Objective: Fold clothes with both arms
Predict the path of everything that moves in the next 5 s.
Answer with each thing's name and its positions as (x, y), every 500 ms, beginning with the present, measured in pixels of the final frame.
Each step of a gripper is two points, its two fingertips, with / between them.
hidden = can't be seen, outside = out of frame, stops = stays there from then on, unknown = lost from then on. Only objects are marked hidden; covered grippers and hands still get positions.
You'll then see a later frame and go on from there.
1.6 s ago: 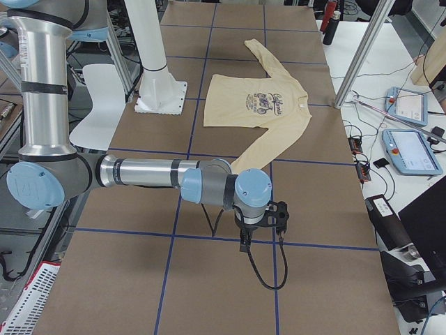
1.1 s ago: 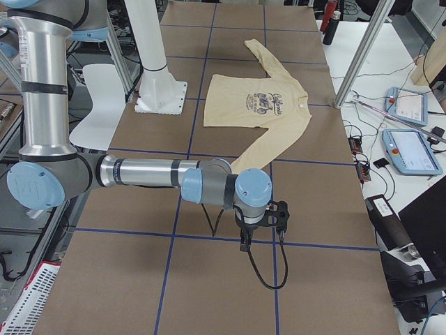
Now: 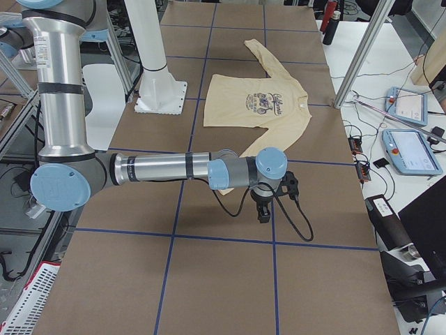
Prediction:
robot's right gripper: (256, 193)/(261, 216) (254, 176)/(259, 196) (238, 176)/(241, 195) (227, 177)/(229, 195) (223, 180)/(225, 197) (221, 183)/(223, 197) (221, 182)/(222, 190) (222, 179)/(222, 179) (225, 175)/(225, 175) (245, 140)/(245, 140) (271, 90)/(271, 90)

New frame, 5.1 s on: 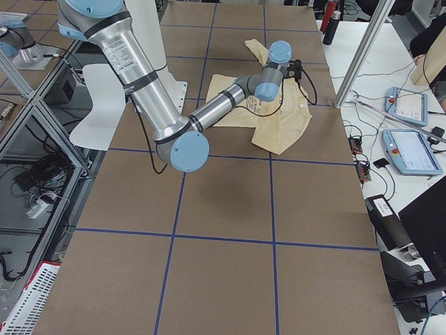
robot's left gripper: outside outside outside outside outside outside (266, 6)/(266, 12) (259, 21)/(260, 27) (255, 30)/(257, 37) (251, 36)/(253, 42) (249, 39)/(250, 45)
robot's right gripper: (278, 77)/(278, 77) (286, 55)/(286, 55) (279, 65)/(279, 65) (277, 68)/(277, 68) (280, 61)/(280, 66) (282, 59)/(281, 72) (277, 74)/(277, 86) (266, 95)/(268, 108) (257, 103)/(260, 116) stops

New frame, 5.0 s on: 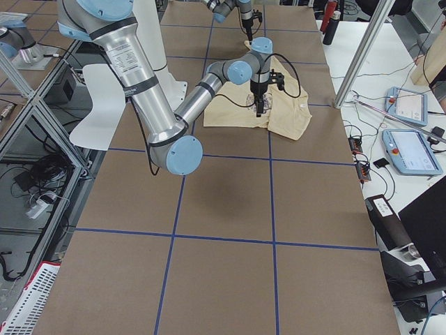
robot's left gripper: (249, 39)/(250, 45) (248, 40)/(249, 46) (249, 43)/(249, 45) (249, 43)/(249, 43) (251, 42)/(251, 42) (267, 41)/(267, 41) (273, 40)/(274, 40) (273, 57)/(273, 57) (269, 73)/(269, 73) (263, 91)/(263, 91) (255, 104)/(255, 105)
robot's right gripper: (256, 104)/(258, 117) (255, 104)/(257, 117) (255, 104)/(257, 117) (256, 106)/(258, 119) (248, 120)/(251, 133) (237, 140)/(241, 154) (235, 145)/(240, 160) (236, 148)/(240, 163) (236, 150)/(240, 164) stops

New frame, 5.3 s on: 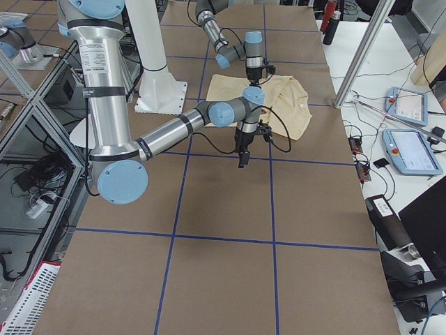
robot's left gripper: (255, 105)/(257, 106) (256, 102)/(259, 104) (253, 94)/(256, 97) (244, 73)/(246, 78) (240, 63)/(242, 69) stops
robot's right gripper: (237, 153)/(241, 167) (237, 145)/(241, 160) (240, 125)/(243, 140) (229, 117)/(231, 131) (216, 111)/(215, 124) (210, 111)/(209, 124) (210, 115)/(209, 128) (209, 118)/(208, 129) (209, 120)/(208, 128) (208, 124)/(208, 124) (209, 124)/(209, 124)

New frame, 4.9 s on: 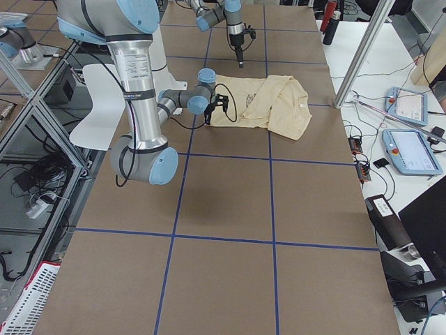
robot's left gripper: (239, 63)/(241, 69) (237, 63)/(239, 70) (225, 68)/(226, 76) (216, 73)/(216, 81) (214, 77)/(214, 81) (214, 79)/(214, 79) (213, 76)/(213, 76) (209, 74)/(209, 74) (197, 72)/(197, 72) (194, 66)/(194, 67) (223, 59)/(223, 59)
robot's right gripper: (208, 124)/(208, 124) (209, 120)/(209, 120) (210, 116)/(210, 116) (210, 115)/(210, 115) (211, 115)/(211, 115) (212, 115)/(212, 115) (212, 114)/(212, 114) (207, 114)/(207, 114) (194, 111)/(194, 111) (199, 111)/(199, 111) (229, 109)/(229, 109)

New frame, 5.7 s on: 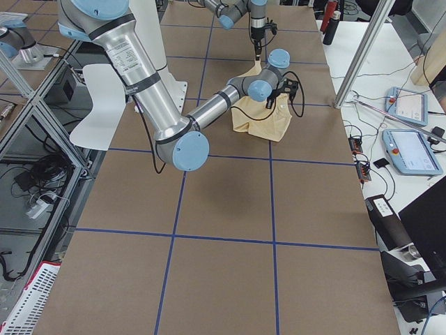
robot's left gripper: (256, 61)/(256, 61) (271, 64)/(271, 65) (270, 71)/(270, 71) (265, 76)/(265, 76) (265, 77)/(265, 77) (266, 76)/(266, 77) (269, 75)/(269, 75) (270, 75)/(270, 76) (271, 74)/(272, 75) (275, 64)/(279, 68) (275, 59)/(279, 63)
robot's right gripper: (269, 107)/(269, 107) (278, 115)/(278, 115) (282, 117)/(282, 117) (281, 122)/(281, 122) (280, 124)/(280, 124) (283, 128)/(282, 128) (283, 128)/(283, 128) (283, 127)/(283, 127) (284, 124)/(283, 128) (282, 117)/(280, 131) (265, 116)/(262, 131)

